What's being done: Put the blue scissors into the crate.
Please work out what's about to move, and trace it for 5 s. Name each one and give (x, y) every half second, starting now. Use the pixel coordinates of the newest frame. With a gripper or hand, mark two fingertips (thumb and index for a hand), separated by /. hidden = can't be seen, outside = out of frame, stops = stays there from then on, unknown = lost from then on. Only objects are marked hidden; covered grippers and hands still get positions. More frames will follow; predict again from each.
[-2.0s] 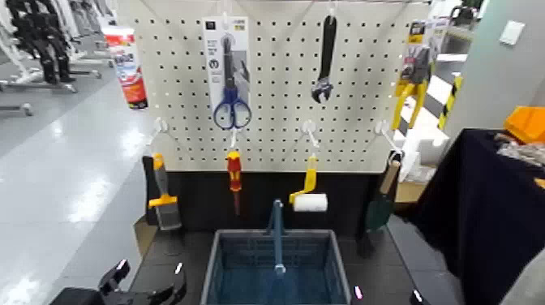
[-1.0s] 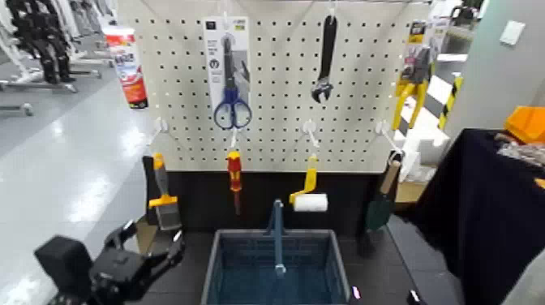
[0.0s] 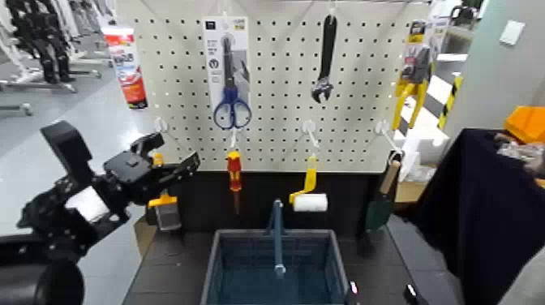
blue scissors on white card: (228, 73) (228, 73) (228, 73) (228, 73) (228, 72) (227, 72) (227, 71) (227, 69) (226, 60) (228, 54) (230, 48)
human hand: outside (508, 194)/(515, 203) (516, 204)/(526, 215) (506, 203)/(517, 215) (515, 204)/(525, 215) (524, 205)/(534, 215) (518, 204)/(529, 217) (527, 209)/(537, 221) outside outside outside
robot's left gripper: (161, 140)/(196, 158) (181, 112)/(209, 132) (198, 89)/(223, 110) (209, 69)/(232, 92) (223, 69)/(237, 83) (228, 76)/(234, 81) (231, 76)/(232, 77) (232, 75)/(233, 76) (230, 67)/(231, 68) (232, 61)/(232, 62) (232, 51)/(233, 52)
robot's right gripper: (351, 291)/(407, 292) (350, 288)/(405, 289) (348, 285)/(402, 285) (345, 284)/(399, 283) (344, 283)/(397, 282) stops

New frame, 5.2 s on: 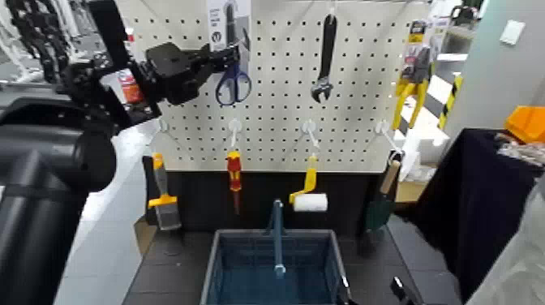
blue scissors on white card: (231, 45) (232, 46) (232, 54) (232, 93) (232, 133) (238, 170) (244, 206) (249, 227) (251, 237) (255, 248) (270, 276)
robot's left gripper: (235, 50)/(235, 51) (236, 49)/(237, 50) (234, 53)/(235, 54) (233, 88)/(234, 88) (237, 138)/(237, 139) (242, 183)/(243, 183) (249, 210)/(249, 211) (253, 230)/(254, 230) (255, 240)/(255, 240) (256, 244)/(257, 245) (245, 239)/(258, 249)

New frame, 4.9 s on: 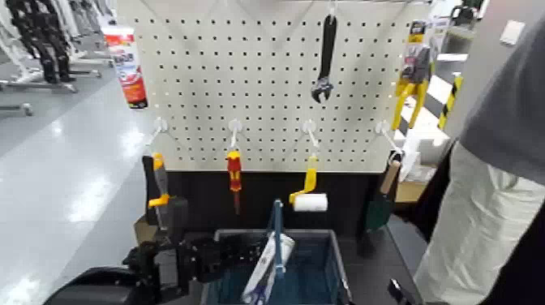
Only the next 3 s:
blue scissors on white card: (268, 270) (279, 301) stops
robot's left gripper: (248, 241)/(259, 249) (234, 235)/(255, 251) (223, 220)/(248, 237) (174, 234)/(215, 245) (141, 279)/(194, 288) (130, 298)/(188, 302) (134, 298)/(192, 302)
robot's right gripper: (342, 288)/(392, 286) (342, 288)/(391, 287) (344, 287)/(393, 285) (348, 288)/(398, 288) (355, 292)/(406, 291) (358, 297)/(410, 295) (357, 298)/(410, 295)

